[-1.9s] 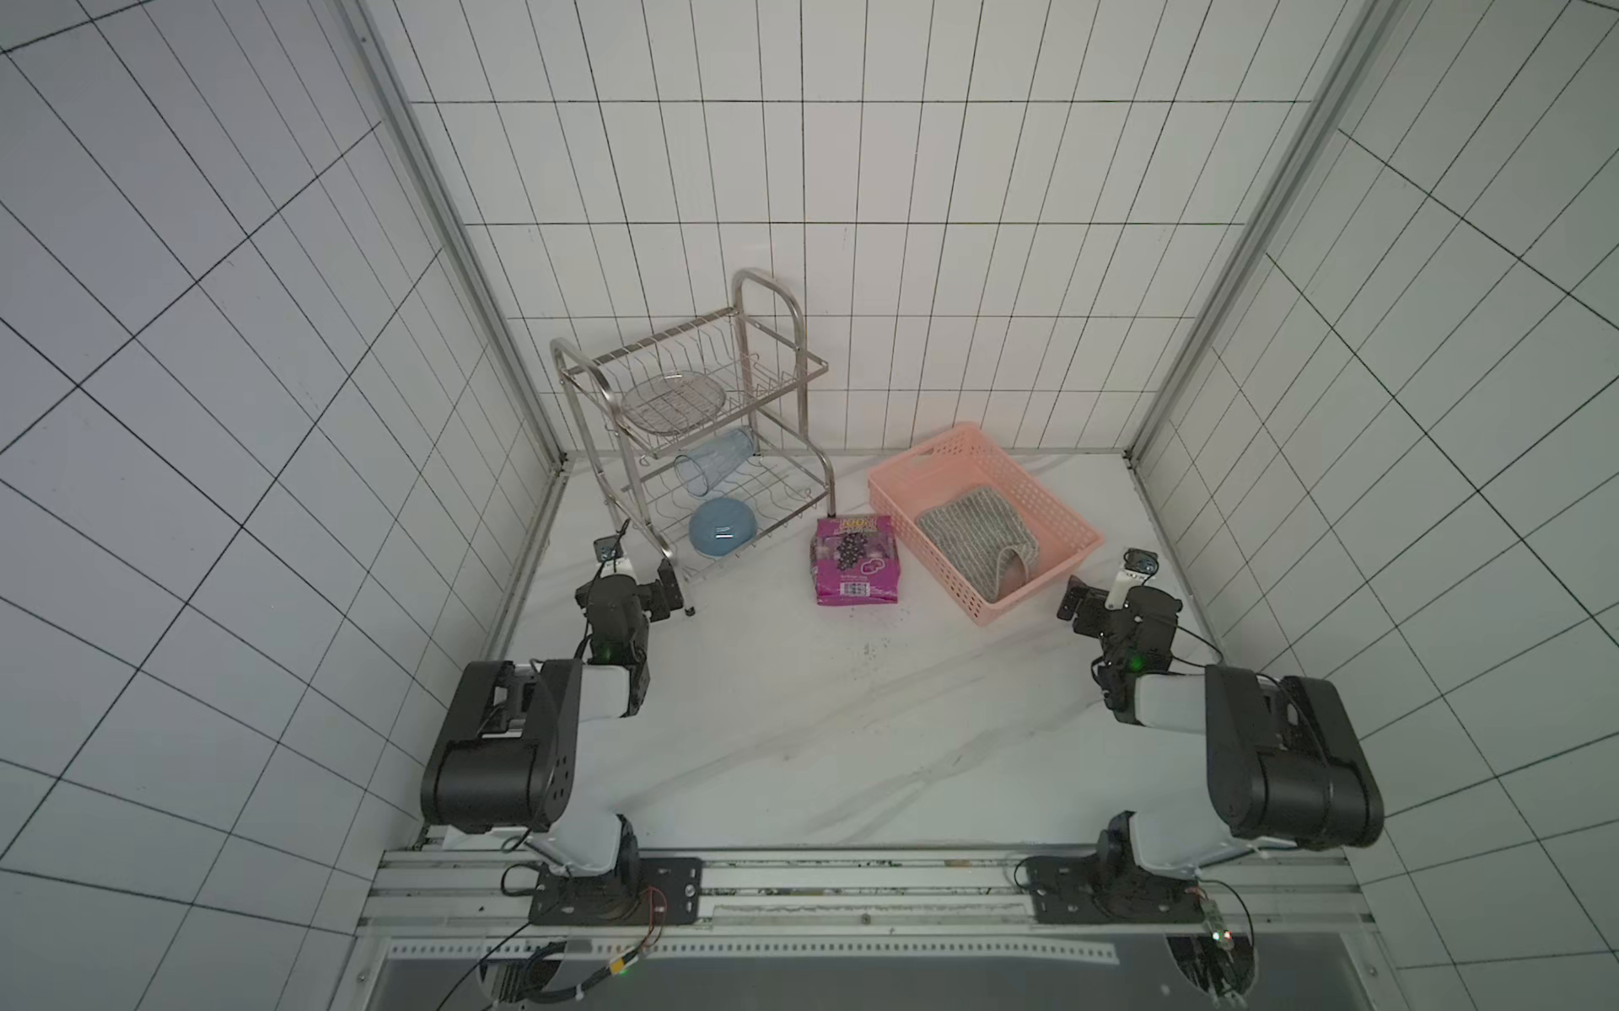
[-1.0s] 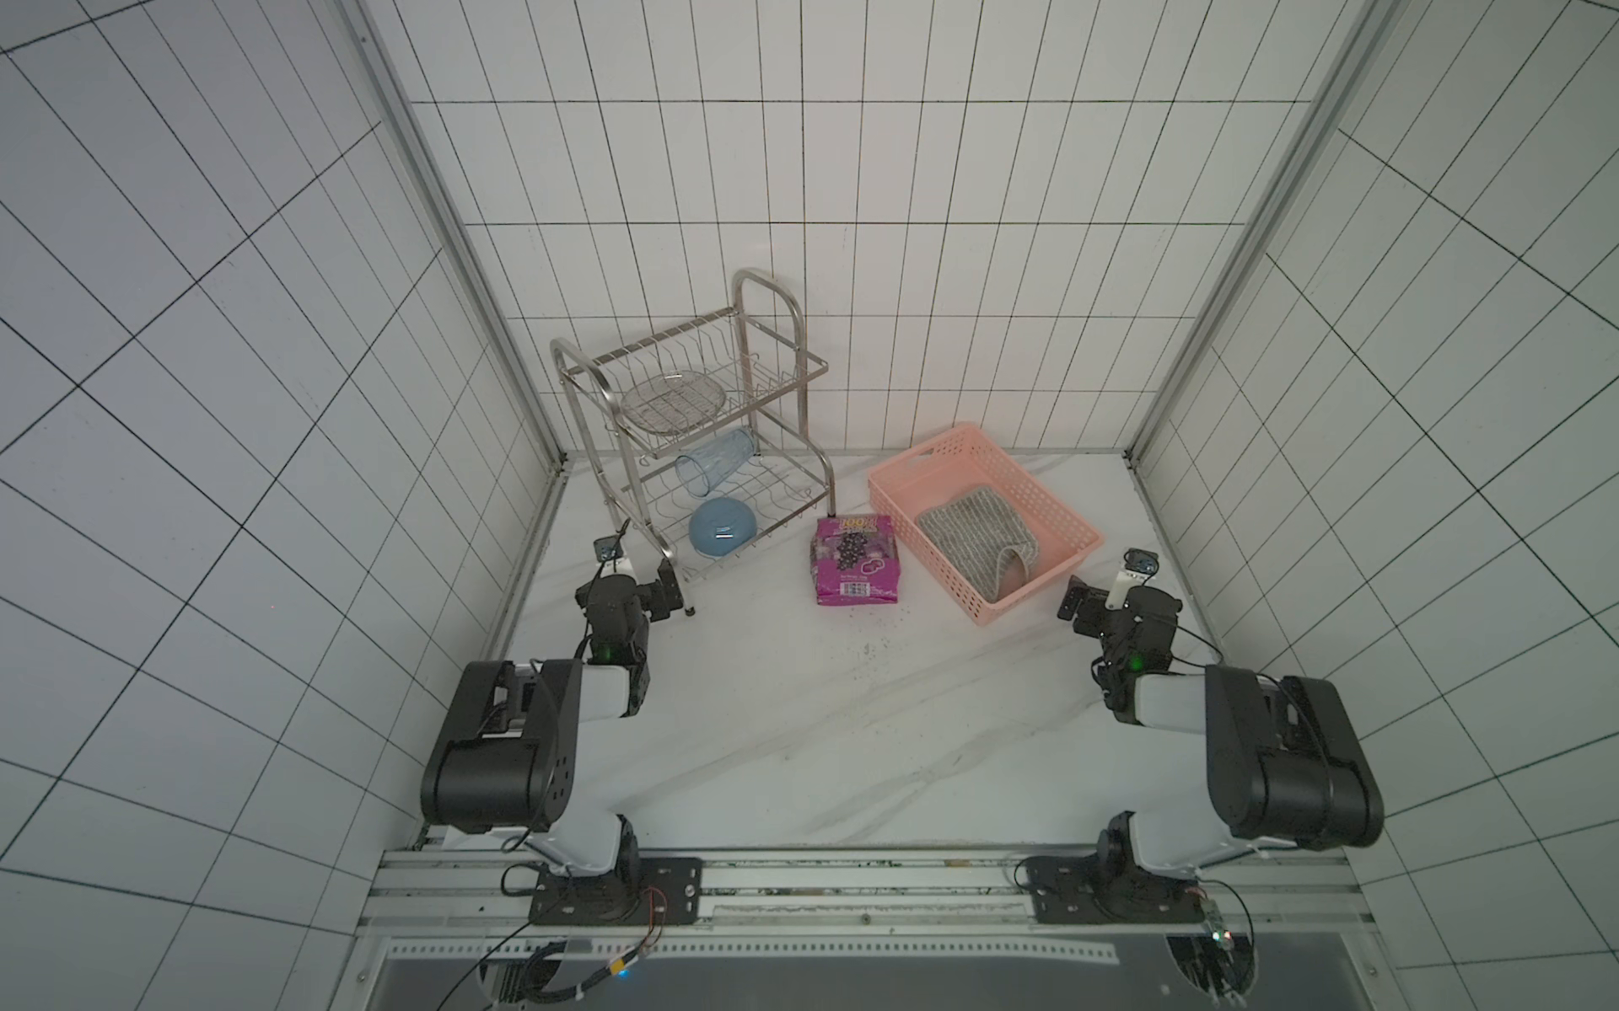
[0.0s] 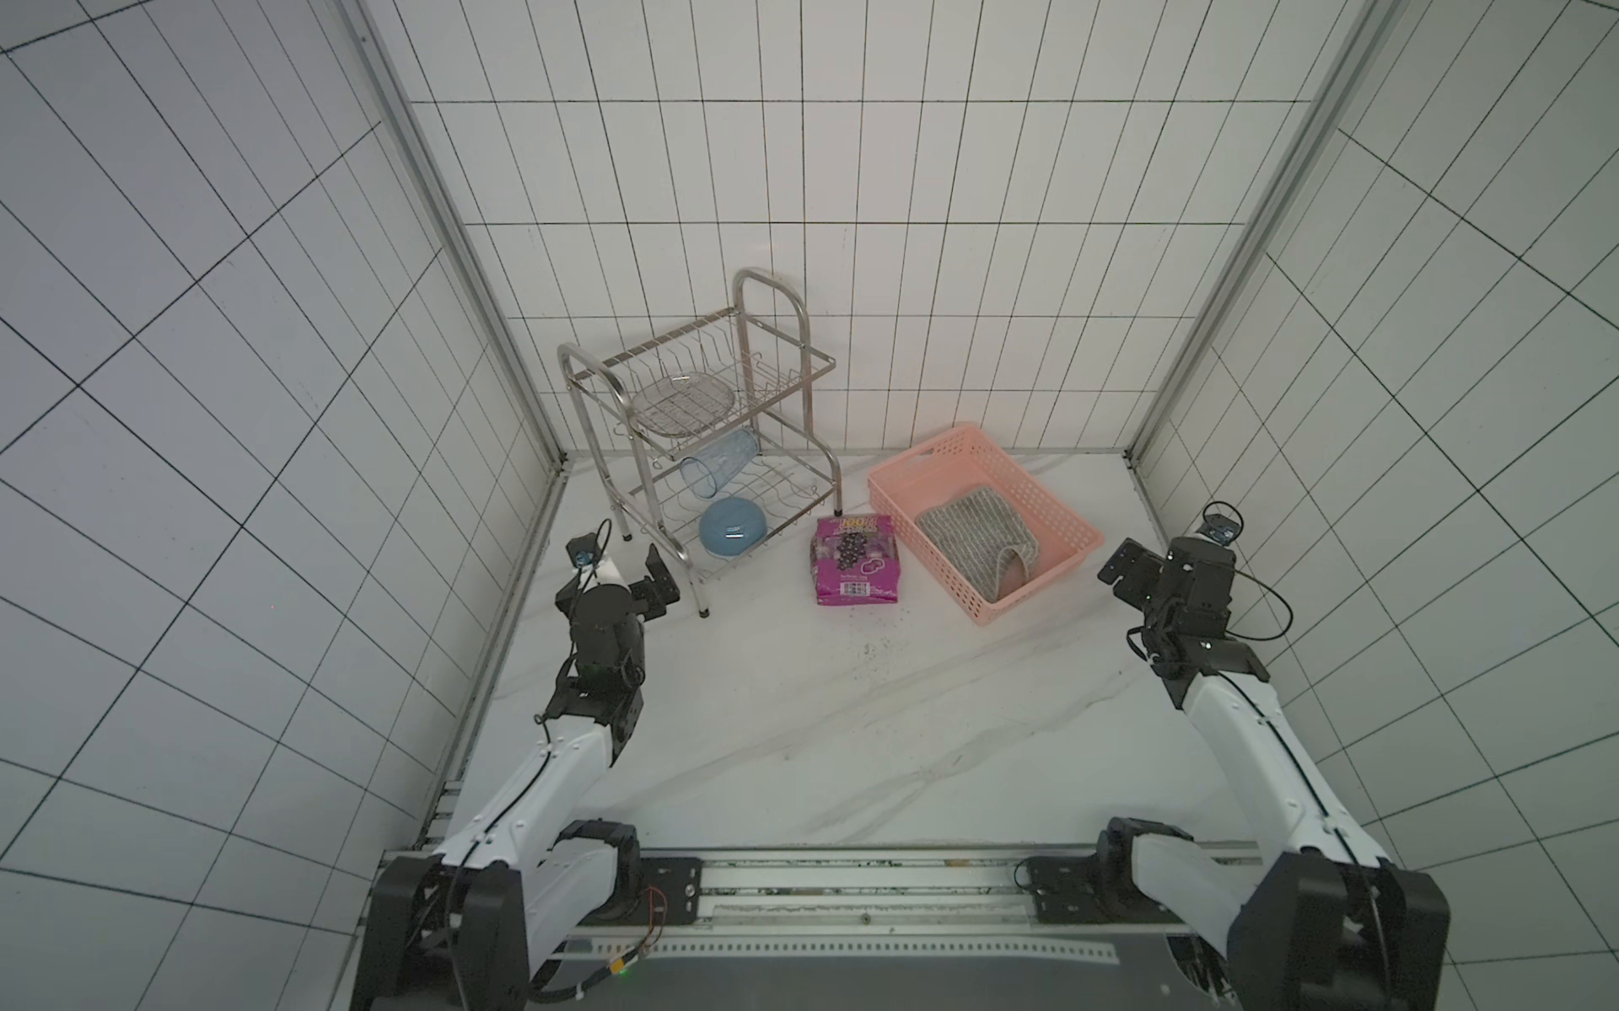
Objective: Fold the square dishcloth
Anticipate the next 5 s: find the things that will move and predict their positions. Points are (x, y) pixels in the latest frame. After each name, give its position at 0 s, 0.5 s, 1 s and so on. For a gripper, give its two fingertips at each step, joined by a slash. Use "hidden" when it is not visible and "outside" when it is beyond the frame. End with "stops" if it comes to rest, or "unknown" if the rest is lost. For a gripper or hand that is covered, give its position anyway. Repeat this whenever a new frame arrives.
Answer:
grey striped dishcloth: (976, 541) (976, 541) (976, 541) (976, 541) (976, 541) (976, 541) (976, 541) (976, 541) (984, 543) (937, 526) (887, 596)
robot's left gripper: (587, 572)/(652, 550) (569, 578)/(628, 543) (669, 536)/(726, 520) (697, 530)/(754, 517) (691, 532)/(748, 514) (683, 540)/(739, 518) (679, 543)/(735, 520) (678, 545)/(734, 522) (672, 537)/(730, 514) (670, 537)/(730, 514) (658, 529)/(719, 505)
robot's right gripper: (1123, 548)/(1186, 583) (1088, 554)/(1146, 584) (1022, 556)/(1062, 573) (992, 552)/(1025, 565) (989, 549)/(1020, 560) (977, 547)/(1018, 558) (976, 552)/(1009, 562) (1007, 558)/(1010, 559) (1020, 513)/(1021, 513) (951, 475)/(952, 475) (909, 526)/(910, 526)

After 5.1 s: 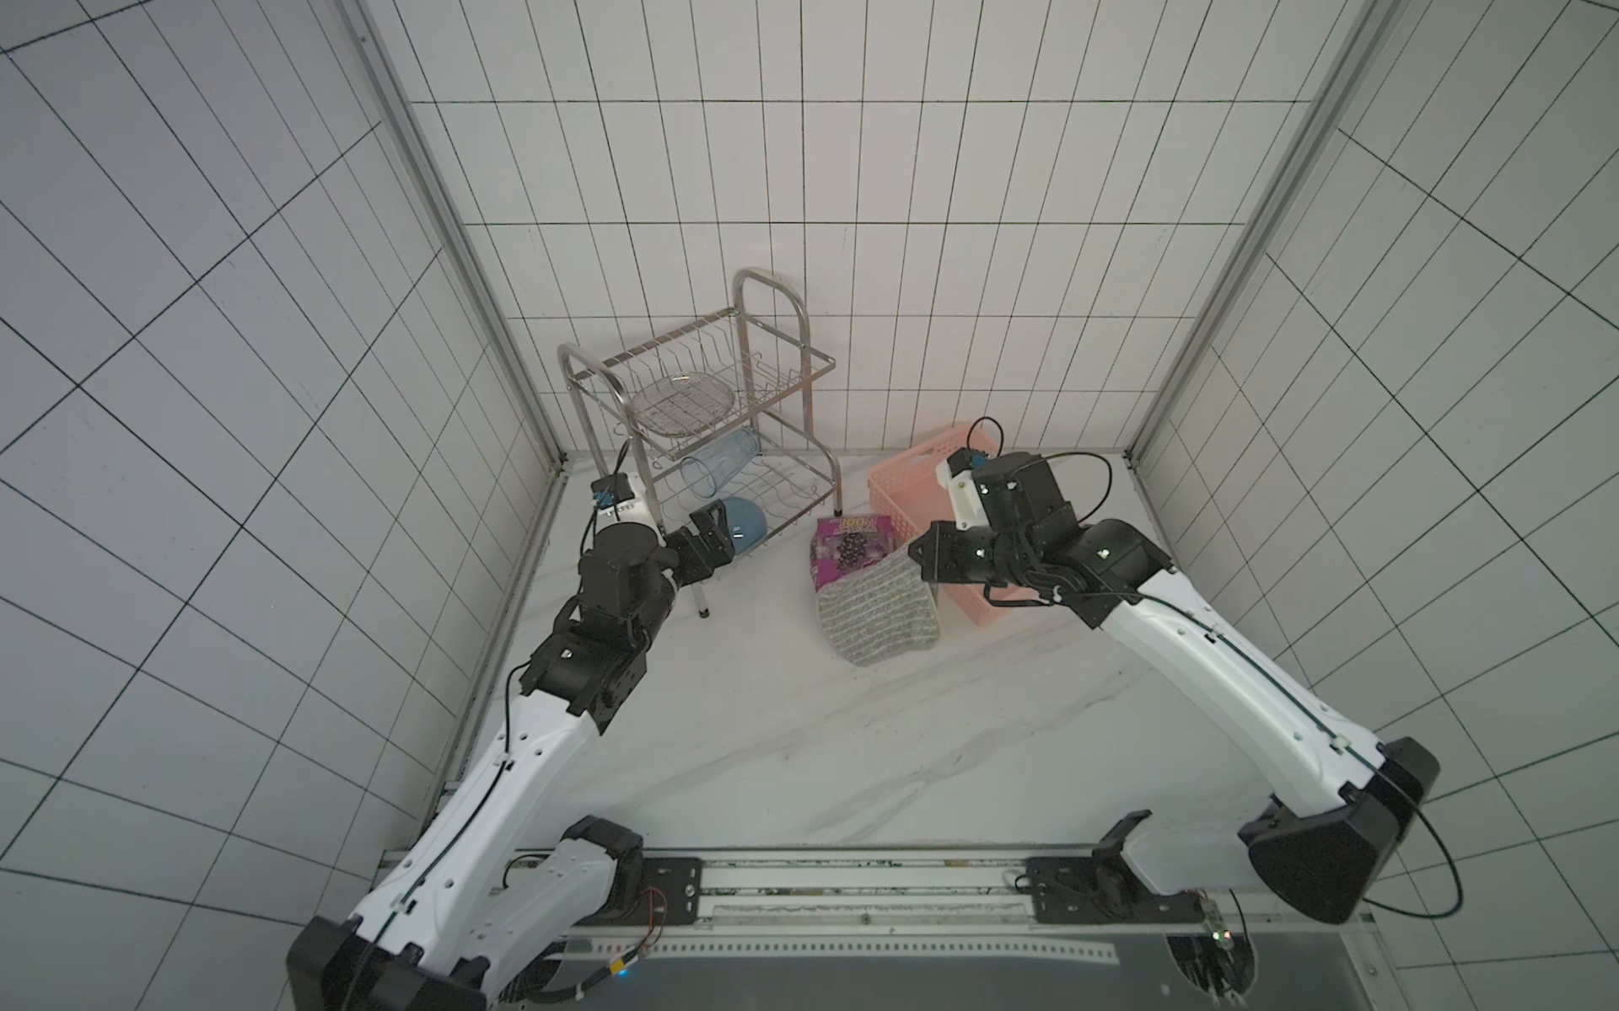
grey striped dishcloth: (880, 607) (916, 695) (923, 698) (923, 698) (923, 698) (923, 699) (921, 702) (923, 703) (928, 702) (935, 687) (928, 687)
robot's left gripper: (659, 529)/(719, 506) (714, 546)/(771, 530) (770, 608)/(819, 598) (845, 652)/(878, 654) (836, 692)/(860, 693) (783, 687)/(809, 683) (835, 670)/(869, 672) (831, 694)/(859, 695) (810, 692)/(837, 690) (812, 681)/(841, 679) (861, 682)/(887, 682)
robot's right gripper: (911, 550)/(912, 550) (980, 689)/(985, 690) (992, 683)/(1025, 693) (1005, 670)/(1033, 680) (1006, 669)/(1032, 678) (995, 675)/(1018, 684) (996, 694)/(1019, 704) (986, 708)/(1004, 717) (1019, 700)/(1020, 700) (998, 653)/(999, 653) (984, 640)/(996, 638)

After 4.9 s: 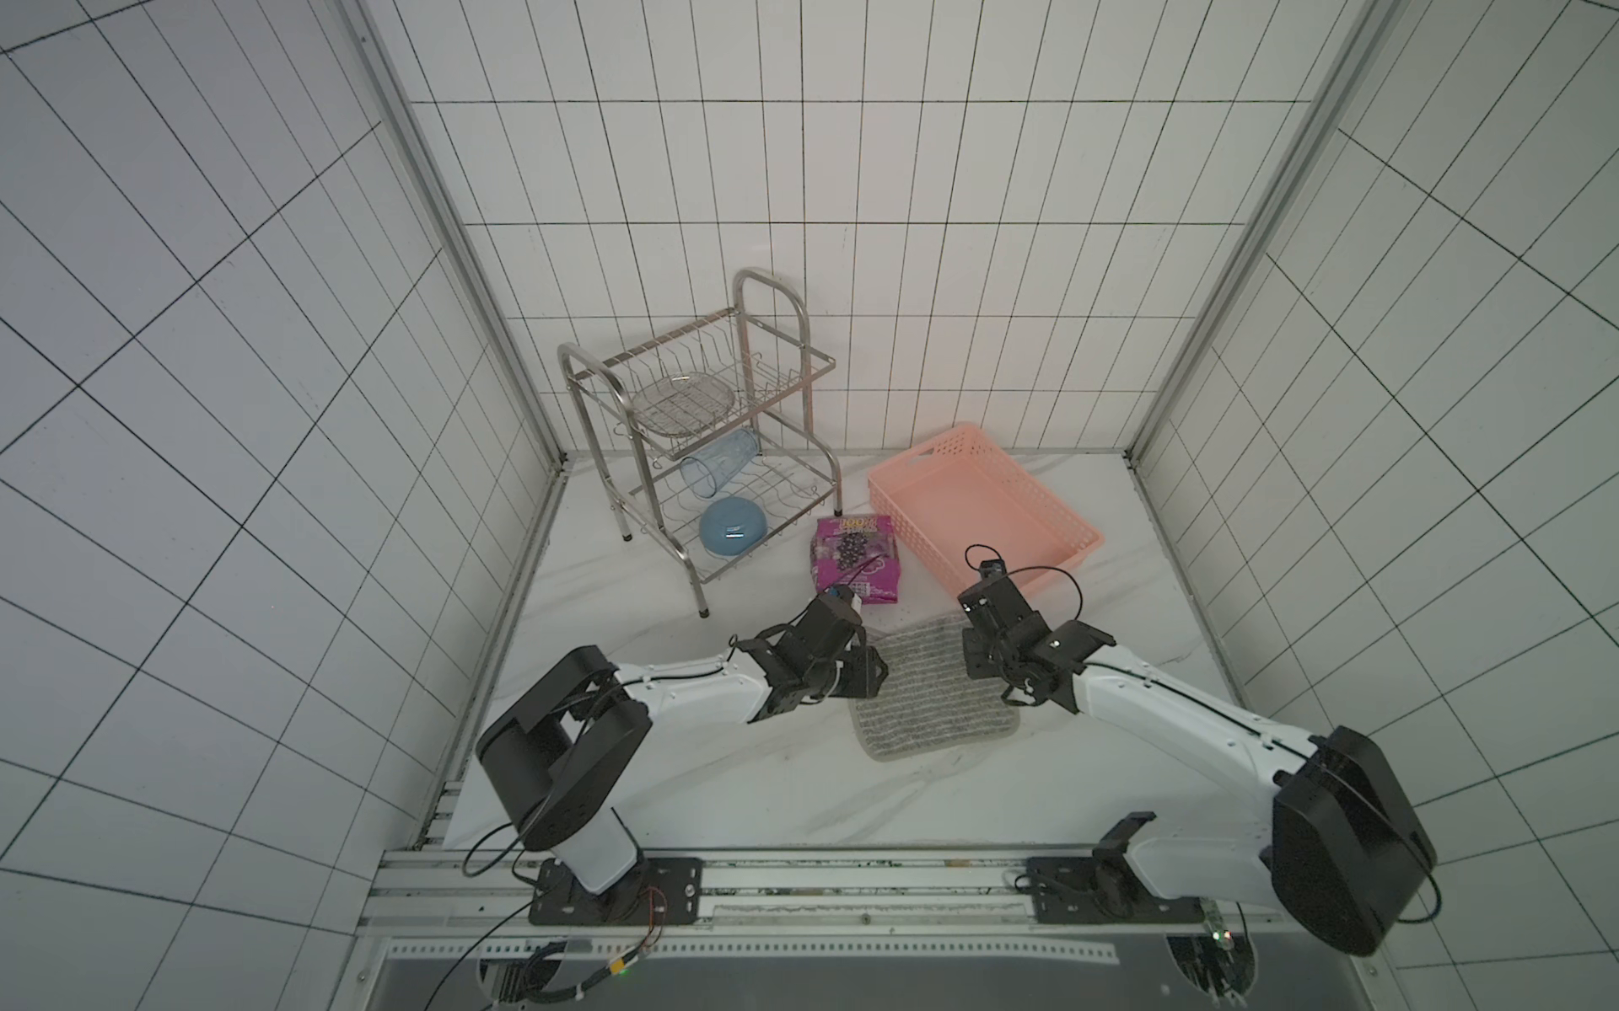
grey striped dishcloth: (931, 687) (917, 687) (907, 689) (904, 690) (901, 688) (895, 694) (885, 703) stops
robot's left gripper: (859, 671)/(886, 672) (843, 688)/(866, 687) (830, 687)/(852, 686) (825, 689)/(847, 688) (822, 690)/(845, 688) (816, 693)/(838, 691) (805, 703)/(831, 702) (806, 711)/(833, 716) (813, 735)/(841, 753) (823, 749)/(850, 774) (819, 764)/(848, 790)
robot's right gripper: (985, 641)/(991, 640) (991, 622)/(1018, 622) (953, 632)/(991, 643) (936, 623)/(967, 635) (941, 621)/(943, 621) (943, 610)/(945, 610) (980, 689)/(1011, 694) (977, 720)/(1008, 726) (958, 734)/(989, 741) stops

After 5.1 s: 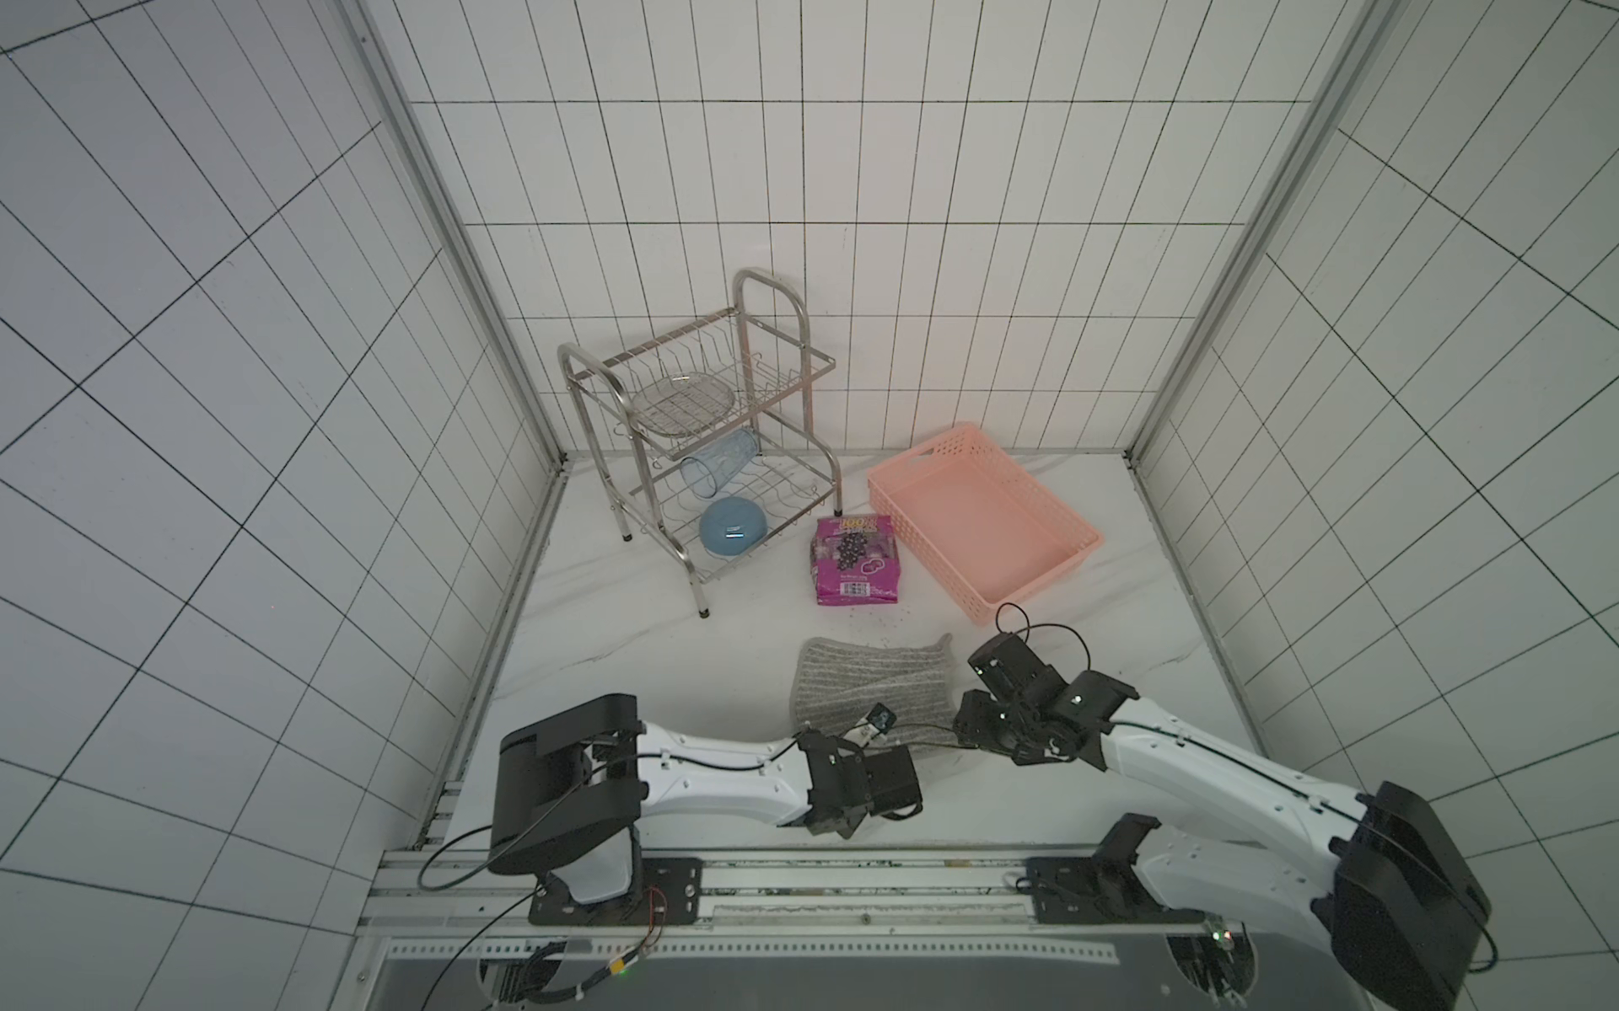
grey striped dishcloth: (875, 705) (875, 703) (873, 700) (873, 700) (873, 700) (875, 705) (882, 699) (896, 692) (899, 675) (888, 675) (883, 675)
robot's left gripper: (818, 766)/(849, 793) (826, 769)/(832, 774) (832, 777)/(836, 780) (835, 778)/(837, 779) (836, 780)/(838, 782) (838, 779)/(839, 781) (849, 767)/(850, 769) (865, 762)/(866, 764) (868, 732)/(869, 733) (865, 710)/(866, 710) (839, 712)/(841, 712)
robot's right gripper: (954, 727)/(986, 735) (951, 728)/(982, 736) (934, 727)/(953, 732) (955, 749)/(986, 759) (941, 745)/(970, 754) (965, 759)/(966, 759) (975, 727)/(976, 727) (1003, 722)/(1004, 722) (994, 680)/(995, 680) (962, 643)/(963, 643) (936, 629)/(938, 629)

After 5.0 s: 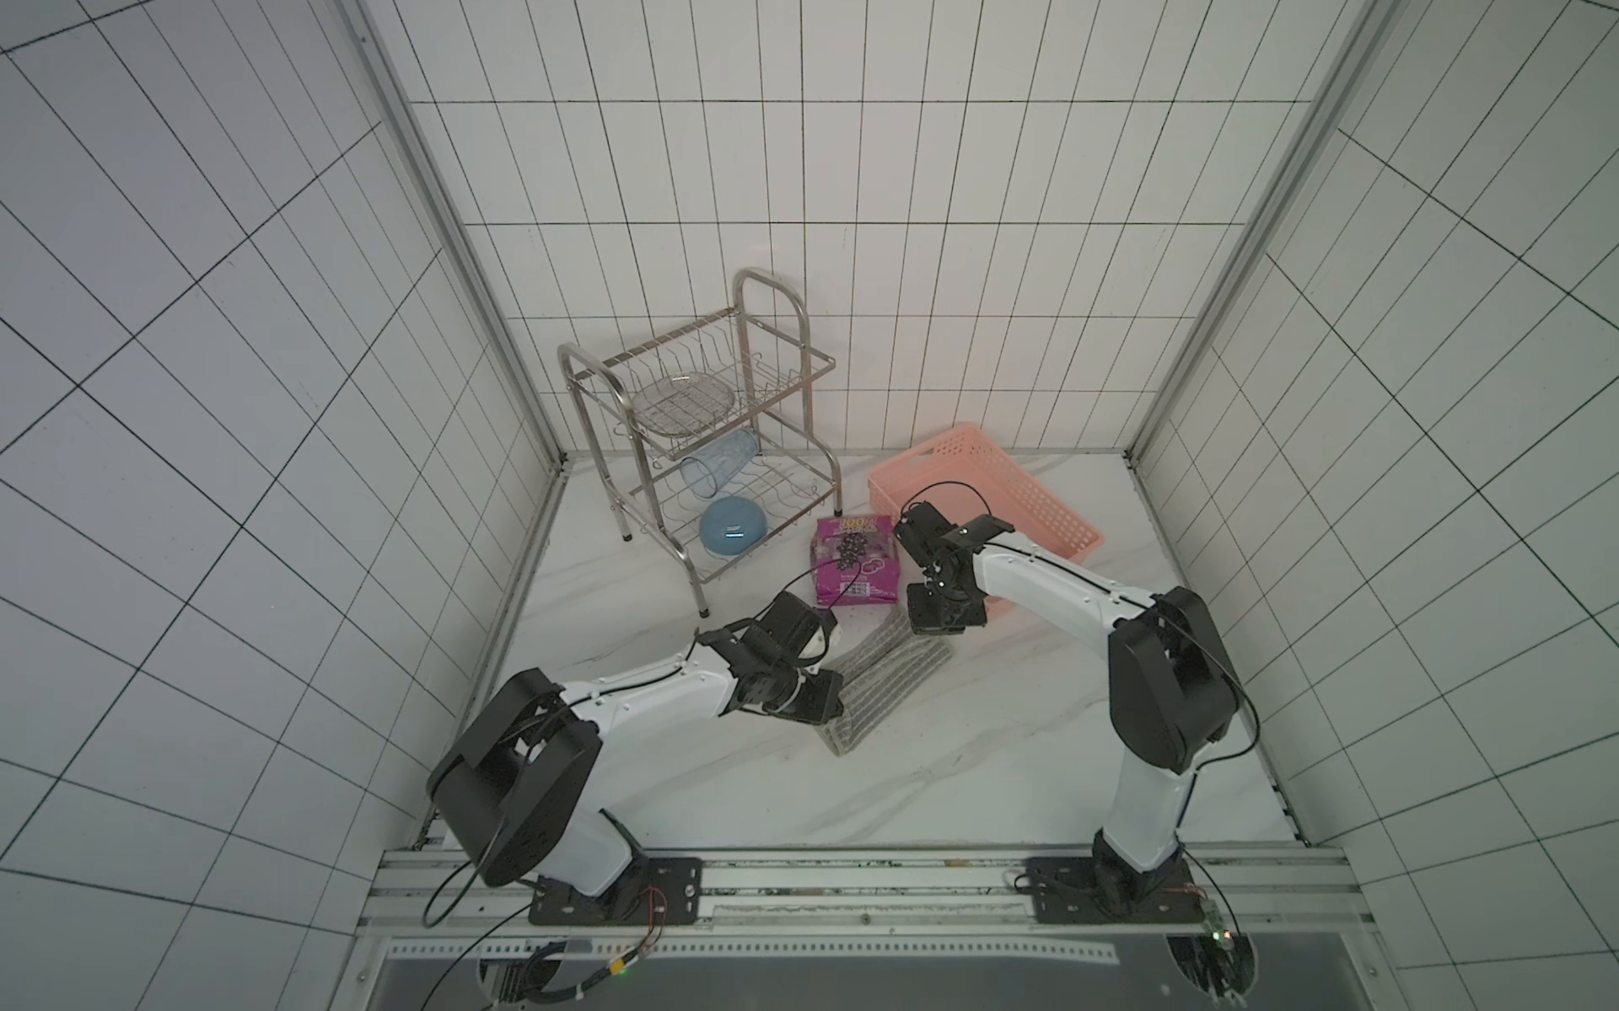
grey striped dishcloth: (883, 675) (875, 675) (873, 675) (873, 675) (868, 675) (859, 672) stops
robot's left gripper: (839, 712)/(841, 712) (817, 696)/(832, 697) (796, 685)/(829, 688) (804, 686)/(831, 689) (807, 689)/(809, 689) (799, 678)/(800, 678) (773, 673)/(790, 674) (751, 667)/(785, 664) (757, 662)/(793, 651) (765, 669)/(786, 660) (778, 671)/(780, 670)
robot's right gripper: (936, 629)/(938, 629) (920, 617)/(934, 616) (918, 612)/(937, 611) (917, 623)/(945, 621) (909, 622)/(931, 621) (901, 628)/(913, 627) (899, 645)/(913, 644) (895, 632)/(913, 631) (881, 642)/(901, 639) (851, 664)/(871, 658) (803, 692)/(822, 680)

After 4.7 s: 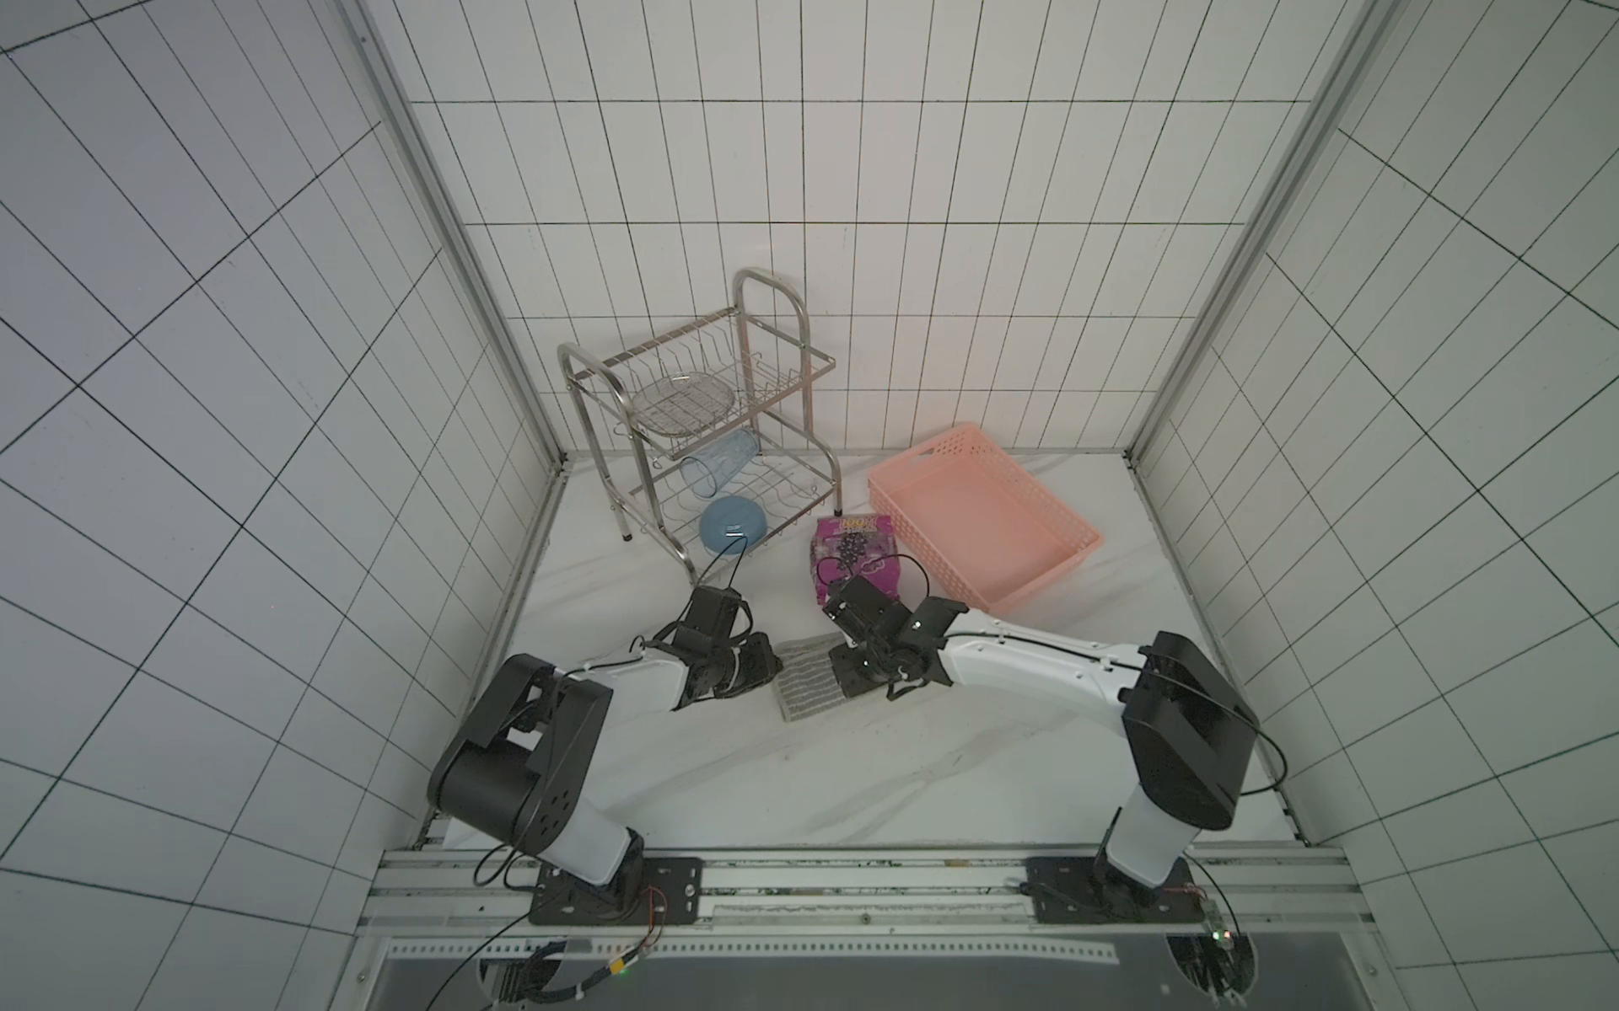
grey striped dishcloth: (850, 667) (852, 666) (853, 665) (853, 665) (853, 665) (851, 666) (847, 666) (849, 659) (868, 645) (885, 638) (899, 636)
robot's left gripper: (777, 669)/(781, 667) (779, 672)/(781, 672) (780, 673)/(782, 673) (780, 673)/(781, 673) (781, 675)/(782, 675) (781, 676)/(782, 676) (774, 674)/(775, 673) (784, 649)/(785, 648) (820, 617)/(821, 617) (839, 603)/(840, 602) (860, 590)/(862, 589)
robot's right gripper: (837, 675)/(857, 667) (785, 713)/(805, 695) (782, 724)/(802, 705) (785, 729)/(806, 708) (786, 728)/(807, 708) (783, 730)/(803, 710) (790, 717)/(796, 711) (802, 699)/(808, 694) (864, 703)/(872, 700) (917, 648)/(932, 647) (926, 642)/(938, 642)

